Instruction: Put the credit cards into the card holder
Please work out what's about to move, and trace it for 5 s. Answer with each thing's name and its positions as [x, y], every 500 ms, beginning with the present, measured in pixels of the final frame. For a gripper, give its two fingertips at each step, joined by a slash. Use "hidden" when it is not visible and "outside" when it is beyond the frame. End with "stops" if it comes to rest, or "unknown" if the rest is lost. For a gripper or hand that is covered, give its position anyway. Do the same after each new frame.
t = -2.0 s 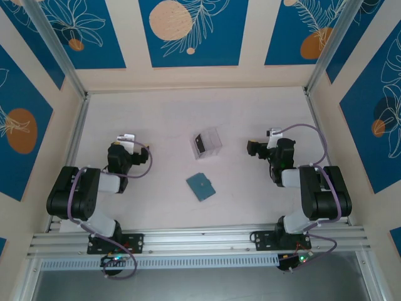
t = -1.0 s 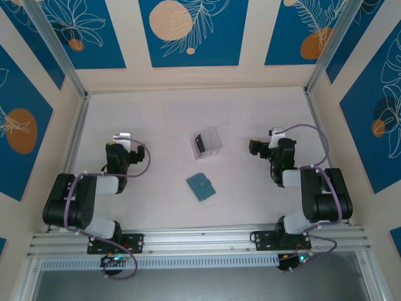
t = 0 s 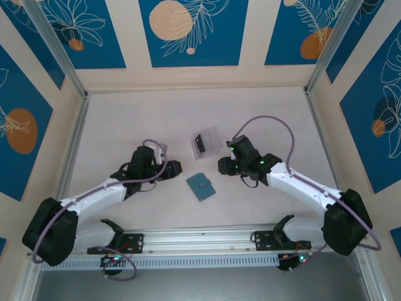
robot's left gripper: [176, 168]/[182, 166] [193, 184]/[197, 183] [194, 183]/[197, 182] [192, 184]/[196, 183] [192, 184]/[195, 183] [191, 183]/[194, 182] [190, 183]/[193, 182] [189, 177]/[192, 176] [190, 180]/[192, 179] stops
robot's right gripper: [222, 165]/[231, 164] [207, 180]/[213, 178] [201, 182]/[208, 179] [199, 184]/[208, 180] [198, 184]/[208, 179] [198, 183]/[204, 180] [197, 187]/[205, 183] [199, 193]/[205, 189] [199, 189]/[207, 184] [197, 187]/[205, 181] [201, 182]/[202, 182]

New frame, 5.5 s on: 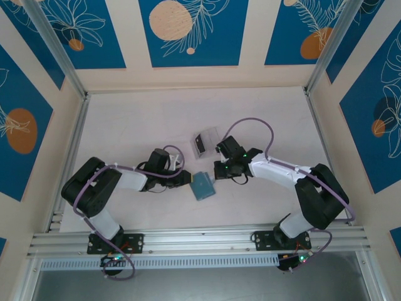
blue card holder: [202, 186] [202, 186] [203, 186] [203, 186] [203, 187] [204, 187] [217, 182] [206, 186] [206, 186] [200, 186] [195, 187]
robot's left gripper: [191, 180]/[193, 180] [191, 180]/[193, 180] [191, 181]/[193, 180] [192, 181]/[194, 180] [193, 181]/[194, 180] [194, 181]/[196, 180] [195, 183]/[198, 181] [194, 185]/[197, 183] [192, 184]/[197, 181] [183, 184]/[187, 179] [165, 187]/[170, 182]
robot's right gripper: [217, 173]/[218, 173] [219, 174]/[227, 173] [203, 177]/[210, 177] [203, 182]/[208, 181] [205, 183]/[208, 182] [204, 180]/[204, 180] [216, 175]/[217, 175] [199, 180]/[205, 178] [191, 182]/[199, 180] [182, 180]/[189, 179] [172, 182]/[178, 180]

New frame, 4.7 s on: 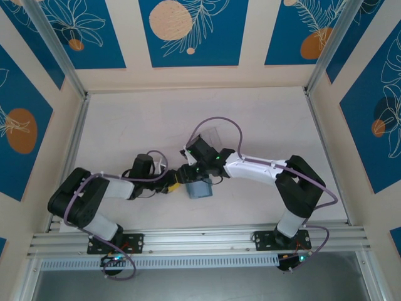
robot's left gripper: [180, 184]/[184, 179] [164, 175]/[169, 170] [172, 175]/[173, 174] [181, 186]/[181, 186] [182, 188]/[182, 187] [187, 180]/[188, 180] [190, 181]/[191, 181] [190, 181]/[191, 181] stops
robot's right gripper: [179, 180]/[185, 178] [177, 190]/[184, 188] [181, 190]/[182, 189] [186, 190]/[187, 190] [197, 179]/[199, 179] [205, 185]/[206, 185] [207, 182]/[213, 181] [209, 185]/[215, 183] [209, 184]/[209, 184] [203, 184]/[204, 184] [195, 186]/[206, 184]

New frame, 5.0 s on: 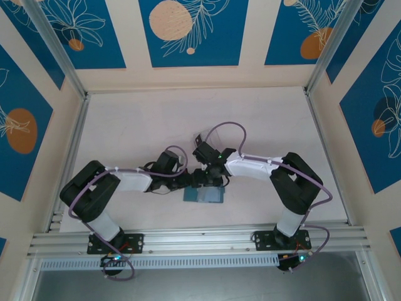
robot's left gripper: [193, 183]/[193, 183] [193, 183]/[193, 183] [192, 186]/[193, 186] [181, 179]/[183, 178] [176, 177]/[178, 175] [179, 168]/[182, 166] [189, 155]/[192, 153] [192, 151]/[194, 149] stops
robot's right gripper: [195, 186]/[206, 184] [195, 197]/[207, 196] [189, 192]/[200, 191] [185, 191]/[196, 190] [184, 192]/[195, 190] [191, 180]/[201, 177] [203, 140]/[211, 140] [199, 140]/[207, 139] [196, 142]/[204, 140] [194, 143]/[201, 142] [195, 143]/[201, 143]

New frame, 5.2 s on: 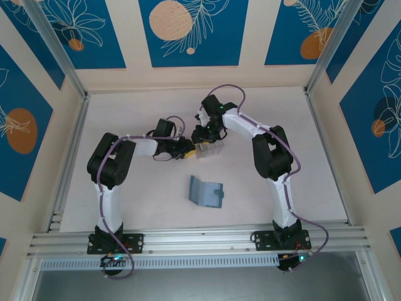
black credit card: [200, 142] [200, 142] [200, 142] [200, 142] [200, 142] [200, 140] [206, 139] [210, 134] [215, 140] [221, 160] [210, 181]
robot's left gripper: [194, 152]/[196, 150] [194, 152]/[196, 150] [194, 152]/[196, 150] [194, 152]/[196, 150] [194, 152]/[197, 150] [194, 152]/[197, 150] [192, 153]/[194, 151] [184, 152]/[187, 150] [189, 167]/[193, 167] [198, 185]/[202, 186] [189, 190]/[193, 190]
robot's right gripper: [194, 143]/[201, 143] [195, 143]/[200, 143] [195, 142]/[200, 142] [196, 142]/[200, 142] [198, 142]/[200, 142] [199, 139]/[200, 139] [208, 138]/[208, 138] [212, 130]/[212, 130] [219, 132]/[219, 132] [224, 158]/[224, 158] [215, 178]/[215, 178]

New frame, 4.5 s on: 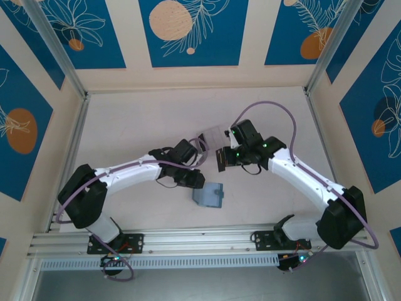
black credit card: [221, 160] [210, 181] [205, 189] [205, 192] [204, 194] [202, 193] [202, 194] [200, 194] [196, 194] [192, 194] [192, 194]
robot's left gripper: [198, 185]/[202, 186] [189, 190]/[193, 190] [184, 195]/[187, 195] [184, 195]/[187, 195] [184, 195]/[188, 196] [184, 195]/[188, 196] [185, 195]/[188, 196] [185, 195]/[188, 196] [185, 195]/[189, 196] [182, 193]/[184, 193] [183, 196]/[183, 196]
robot's right gripper: [223, 158]/[224, 158] [215, 178]/[215, 178] [209, 185]/[210, 185] [210, 189]/[211, 189] [210, 191]/[210, 191] [208, 190]/[208, 190] [208, 191]/[208, 191] [204, 189]/[204, 189] [198, 192]/[199, 192] stops

